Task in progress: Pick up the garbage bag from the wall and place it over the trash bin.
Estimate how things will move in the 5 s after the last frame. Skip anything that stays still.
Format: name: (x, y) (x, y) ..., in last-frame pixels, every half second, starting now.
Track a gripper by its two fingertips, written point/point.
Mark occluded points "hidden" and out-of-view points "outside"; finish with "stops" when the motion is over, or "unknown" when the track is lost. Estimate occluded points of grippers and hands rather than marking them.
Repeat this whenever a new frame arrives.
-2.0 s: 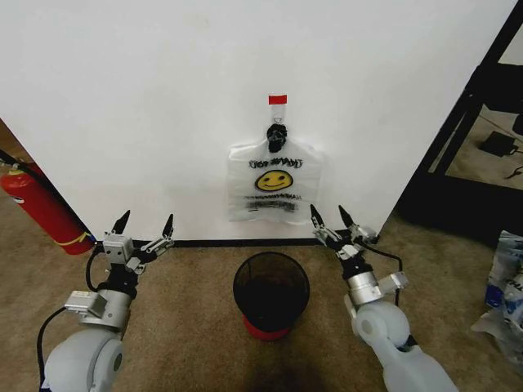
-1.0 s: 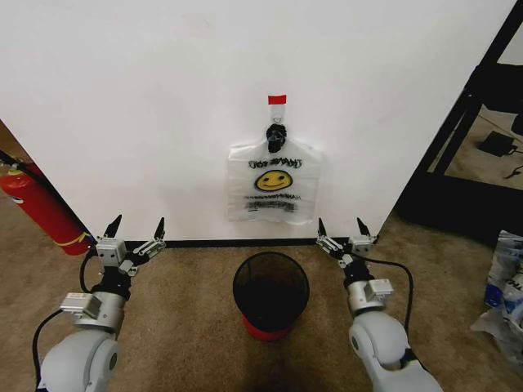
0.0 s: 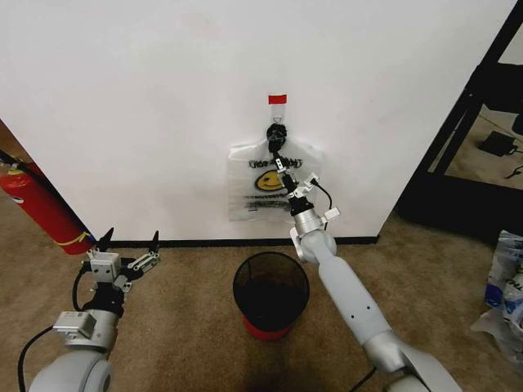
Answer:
clear smiley plastic bag with blue handles: (274, 180) (273, 179) (273, 179) (273, 180) (274, 180) (274, 178) (275, 192) (280, 195) (284, 198) (282, 196) (280, 193)
robot's left gripper: (112, 230)/(154, 232) (112, 234)/(153, 236) (112, 234)/(153, 236) (113, 236)/(154, 238) (114, 236)/(154, 238) (114, 234)/(154, 236) (113, 232)/(153, 234) (113, 231)/(153, 233) (113, 232)/(153, 234) (115, 231)/(155, 233) (130, 210)/(169, 215)
robot's right gripper: (281, 156)/(276, 150) (274, 151)/(269, 146) (274, 148)/(273, 147) (280, 150)/(280, 150) (280, 167)/(280, 167) (287, 203)/(287, 203) (294, 230)/(294, 230) (304, 253)/(304, 253) (308, 263)/(308, 263) (310, 269)/(310, 269) (302, 234)/(302, 234)

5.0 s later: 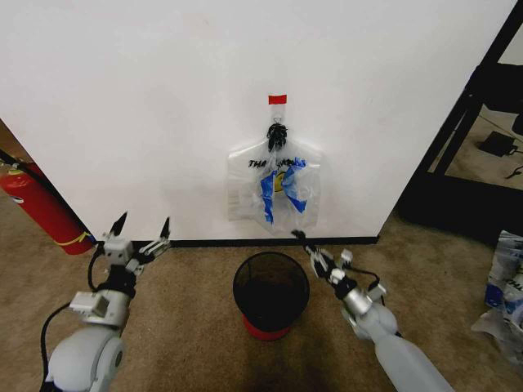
robot's left gripper: (130, 210)/(169, 215) (217, 203)/(249, 224) (248, 197)/(274, 211) (255, 202)/(280, 214) (262, 201)/(287, 209) (266, 203)/(282, 208) (272, 205)/(274, 205) (270, 199)/(270, 200) (268, 200)/(269, 200) (268, 196)/(285, 202) (260, 193)/(287, 200)
robot's right gripper: (302, 234)/(302, 234) (293, 233)/(293, 233) (295, 234)/(295, 234) (293, 239)/(293, 239) (290, 240)/(290, 240) (291, 240)/(291, 240) stops

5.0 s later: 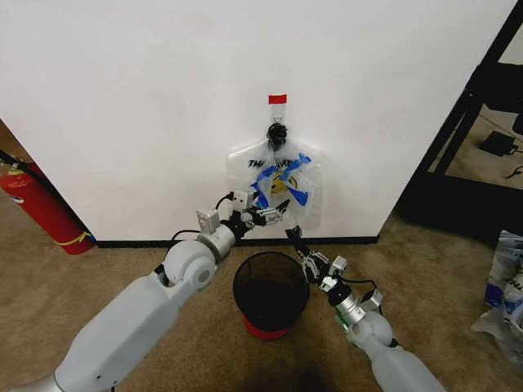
robot's left gripper: (260, 193)/(287, 200) (255, 186)/(278, 192) (261, 193)/(270, 196) (254, 192)/(274, 198) (258, 195)/(280, 202) (266, 196)/(273, 198) (266, 195)/(266, 195) (263, 194)/(263, 194) (266, 197)/(266, 197) stops
robot's right gripper: (295, 240)/(295, 240) (295, 240)/(295, 240) (293, 239)/(293, 239) (293, 239)/(293, 239) (293, 239)/(293, 239) (294, 240)/(293, 240) (294, 240)/(294, 240) (311, 238)/(304, 251) (306, 199)/(284, 222) (295, 181)/(281, 197) (304, 191)/(302, 194)

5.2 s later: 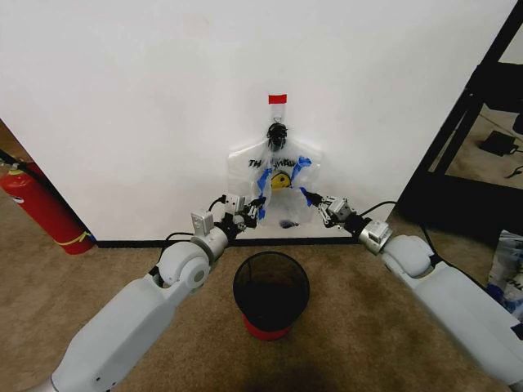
clear smiley plastic bag with blue handles: (283, 191) (282, 196) (284, 223) (282, 227) (279, 230) (281, 242) (284, 254) (282, 260) (285, 259) (287, 261) (278, 274)
robot's left gripper: (263, 199)/(263, 199) (261, 197)/(261, 197) (242, 231)/(242, 231) (236, 201)/(237, 201) (225, 204)/(225, 204) (234, 228)/(234, 228) (242, 251)/(242, 251) (257, 276)/(257, 276) (280, 256)/(280, 256) (271, 268)/(271, 268) (244, 274)/(244, 274)
robot's right gripper: (307, 193)/(307, 193) (308, 193)/(307, 193) (323, 241)/(323, 241) (324, 208)/(324, 208) (330, 214)/(329, 214) (331, 226)/(331, 226) (343, 231)/(343, 231) (340, 231)/(339, 231) (339, 233)/(339, 233) (332, 242)/(331, 243) (308, 265)/(307, 265)

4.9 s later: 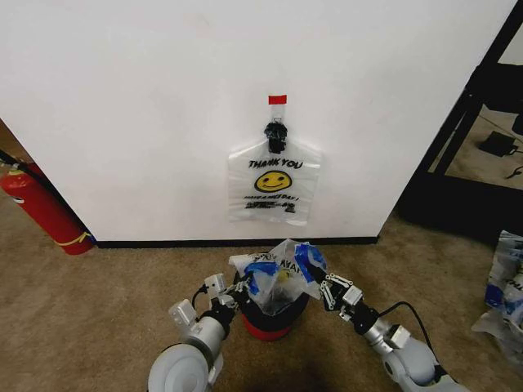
clear smiley plastic bag with blue handles: (279, 274) (276, 274) (279, 285) (281, 291) (278, 291) (275, 286) (277, 290) (278, 294) (278, 295) stops
robot's left gripper: (251, 273)/(251, 273) (231, 277)/(231, 277) (238, 292)/(239, 293) (241, 301)/(241, 301) (231, 302)/(232, 302) (225, 296)/(225, 296) (237, 303)/(237, 303) (239, 302)/(239, 302) (232, 301)/(232, 301) (236, 300)/(237, 300) (215, 300)/(215, 300)
robot's right gripper: (308, 265)/(308, 265) (309, 266)/(308, 266) (310, 291)/(310, 291) (329, 299)/(329, 299) (323, 311)/(323, 311) (321, 305)/(321, 306) (323, 314)/(323, 314) (326, 319)/(326, 319) (326, 315)/(326, 315) (325, 322)/(325, 322) (329, 326)/(329, 326)

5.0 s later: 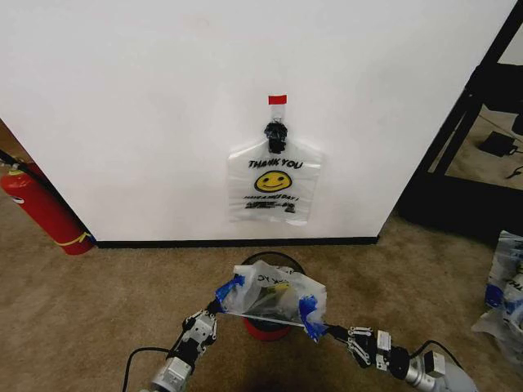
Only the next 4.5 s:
robot's left gripper: (215, 300)/(215, 300) (218, 304)/(218, 304) (219, 303)/(219, 303) (220, 296)/(220, 296) (220, 305)/(220, 305) (223, 310)/(223, 310) (208, 312)/(221, 322) (192, 299)/(217, 320) (196, 307)/(221, 329) (198, 262)/(226, 283)
robot's right gripper: (329, 326)/(329, 326) (328, 334)/(328, 334) (332, 333)/(332, 334) (337, 309)/(337, 310) (343, 314)/(343, 314) (343, 310)/(343, 310) (351, 310)/(343, 319) (373, 317)/(362, 349) (342, 324)/(332, 363) (345, 294)/(330, 329)

